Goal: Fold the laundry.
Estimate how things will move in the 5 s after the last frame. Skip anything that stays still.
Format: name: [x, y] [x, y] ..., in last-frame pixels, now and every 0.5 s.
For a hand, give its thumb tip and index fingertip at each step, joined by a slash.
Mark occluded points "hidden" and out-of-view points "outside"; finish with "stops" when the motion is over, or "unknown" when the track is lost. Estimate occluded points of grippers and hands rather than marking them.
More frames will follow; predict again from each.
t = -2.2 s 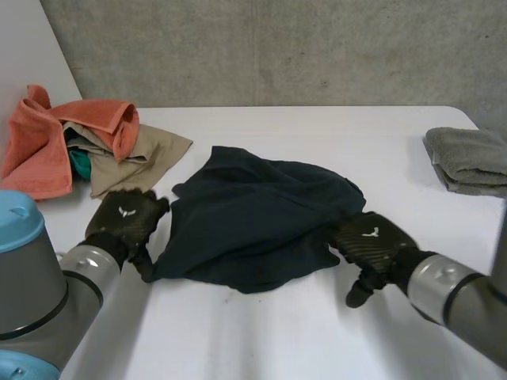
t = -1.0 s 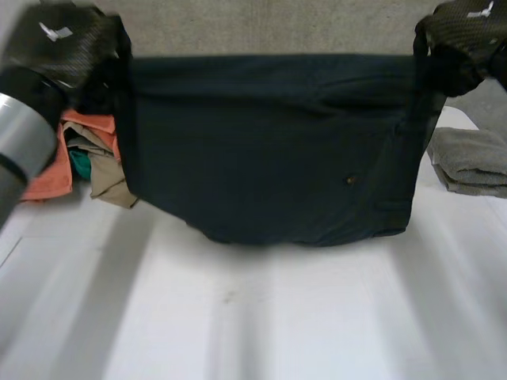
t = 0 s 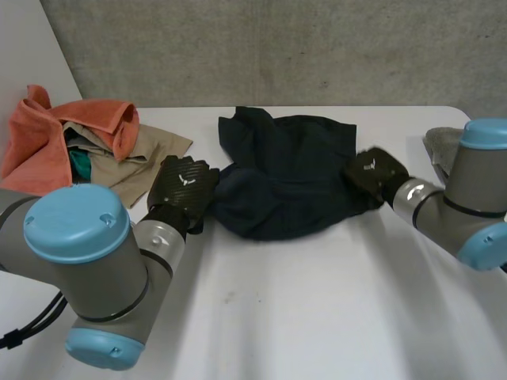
dark navy shorts: [287, 176] [293, 174] [281, 168] [289, 268] [289, 277] [287, 277] [282, 273] [279, 267] [280, 260] [289, 267] [293, 262]
left robot hand: [198, 228]/[215, 186] [198, 180]/[211, 154] [200, 158]/[212, 131] [181, 348]/[192, 321] [200, 268]/[233, 195] [235, 229]/[251, 197] [209, 226]/[224, 198] [181, 240]/[200, 190] [181, 310]/[201, 256] [189, 334]/[215, 283] [197, 295]/[221, 241]
right robot hand: [366, 199]/[347, 176] [379, 255]/[366, 207] [360, 226]/[350, 204] [420, 299]/[394, 273] [404, 299]/[375, 273] [403, 302]/[377, 276] [401, 302]/[374, 276] [395, 286]/[366, 258] [392, 263]/[365, 232] [409, 272]/[381, 240] [412, 272]/[386, 243]

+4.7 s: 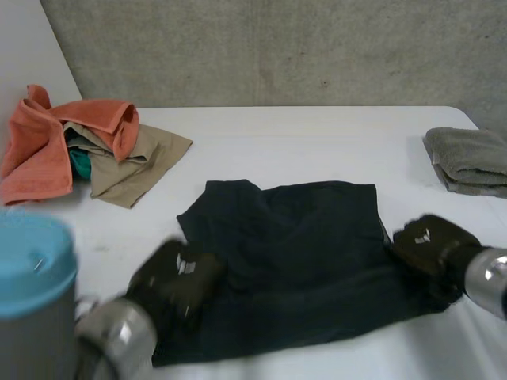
dark navy shorts: [295, 273] [293, 255] [290, 236] [299, 229] [300, 238] [282, 242] [283, 235] [283, 214] [282, 193] [360, 160] [479, 138]
left robot hand: [194, 323]/[222, 269] [199, 276]/[221, 223] [203, 230]/[220, 177] [198, 202]/[214, 139] [186, 187]/[203, 105] [211, 201]/[225, 129] [254, 246]/[273, 193] [264, 227]/[299, 163] [274, 208]/[324, 132] [280, 182]/[340, 94] [281, 167]/[341, 71]
right robot hand: [420, 281]/[391, 249] [406, 266]/[382, 238] [392, 251]/[374, 227] [391, 222]/[374, 201] [340, 205]/[315, 175] [283, 231]/[251, 182] [330, 237]/[302, 181] [322, 218]/[299, 169] [314, 198]/[296, 158] [309, 186]/[295, 150] outside

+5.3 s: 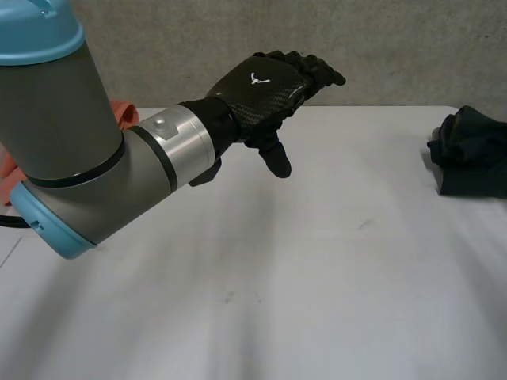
dark navy shorts: [479, 154] [476, 158] [474, 162] [476, 150] [479, 135] [479, 152] [478, 168] [478, 168] [478, 169] [497, 100] [495, 126]
left robot hand: [284, 174]/[343, 81] [283, 183]/[341, 91] [282, 191]/[339, 102] [277, 199]/[331, 112] [270, 207]/[322, 123] [275, 210]/[329, 123] [280, 211]/[337, 122] [279, 217]/[335, 129] [276, 222]/[333, 136] [275, 219]/[331, 133] [273, 224]/[328, 139]

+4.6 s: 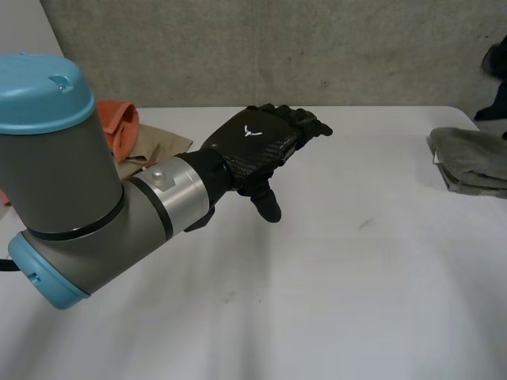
dark navy shorts: [502, 83] [493, 137] [478, 125] [475, 148] [472, 153] stops
orange towel: [59, 142] [59, 142] [59, 142] [59, 142] [59, 142] [63, 141] [101, 114] [227, 158] [296, 240] [297, 235] [299, 210]
left robot hand: [275, 218]/[330, 132] [272, 226]/[328, 141] [269, 222]/[323, 137] [263, 230]/[316, 148] [259, 207]/[313, 112] [131, 169]/[153, 119] [94, 103]/[100, 78] [222, 121]/[233, 94] [272, 212]/[295, 152] [269, 214]/[290, 164] [223, 179]/[238, 150]
right robot hand: outside outside outside outside outside outside [368, 243]/[331, 176] [393, 224]/[366, 154] [391, 251]/[372, 181] [380, 239]/[366, 194] [405, 176]/[392, 150]

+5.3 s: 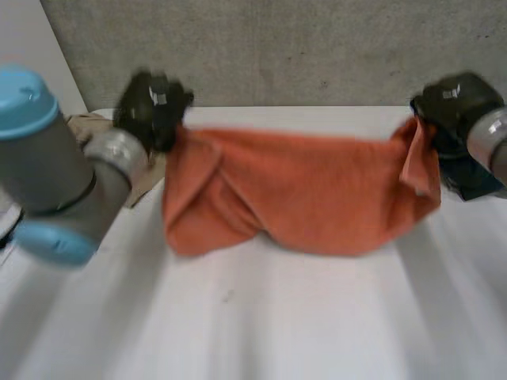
orange towel: [299, 188] [309, 70] [299, 245] [295, 247] [287, 240] [292, 217] [298, 194] [291, 196] [284, 197] stops
left robot hand: [170, 145]/[185, 119] [169, 84]/[184, 51] [217, 210]/[233, 180] [217, 206]/[235, 174] [216, 199]/[234, 166] [196, 165]/[213, 140] [176, 142]/[192, 120] [179, 185]/[192, 145] [182, 228]/[192, 171] [181, 261]/[187, 193] [183, 264]/[181, 212]
right robot hand: [432, 139]/[416, 115] [442, 65]/[433, 32] [398, 154]/[388, 115] [399, 252]/[374, 182] [374, 237]/[359, 203] [387, 185]/[374, 162] [405, 141]/[391, 122] [399, 167]/[386, 146] [393, 193]/[381, 171] [388, 214]/[377, 190] [398, 206]/[386, 182]

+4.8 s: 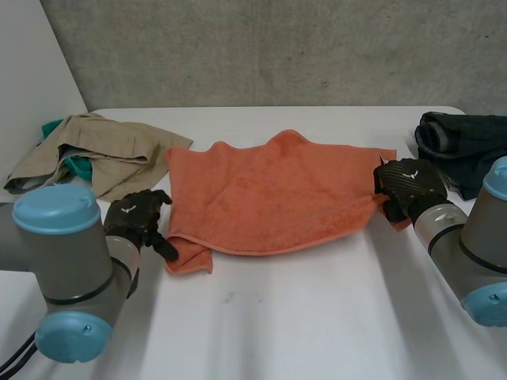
orange towel: [279, 198] [284, 199] [305, 168] [305, 226] [265, 20] [261, 156] [258, 181] [265, 191] [278, 201] [279, 199] [271, 220]
left robot hand: [174, 256]/[170, 201] [196, 275]/[197, 227] [151, 188]/[151, 168] [135, 214]/[151, 192] outside [146, 233]/[158, 202] [115, 225]/[125, 195] [108, 215]/[118, 189] [135, 243]/[148, 209] [137, 217]/[143, 199] [86, 255]/[99, 230]
right robot hand: [389, 214]/[378, 190] [410, 196]/[399, 170] [459, 131]/[447, 107] [463, 184]/[444, 161] outside [419, 204]/[407, 184] [424, 204]/[411, 183] [433, 205]/[418, 184] [445, 222]/[425, 201] [445, 230]/[426, 210] [478, 258]/[450, 239]

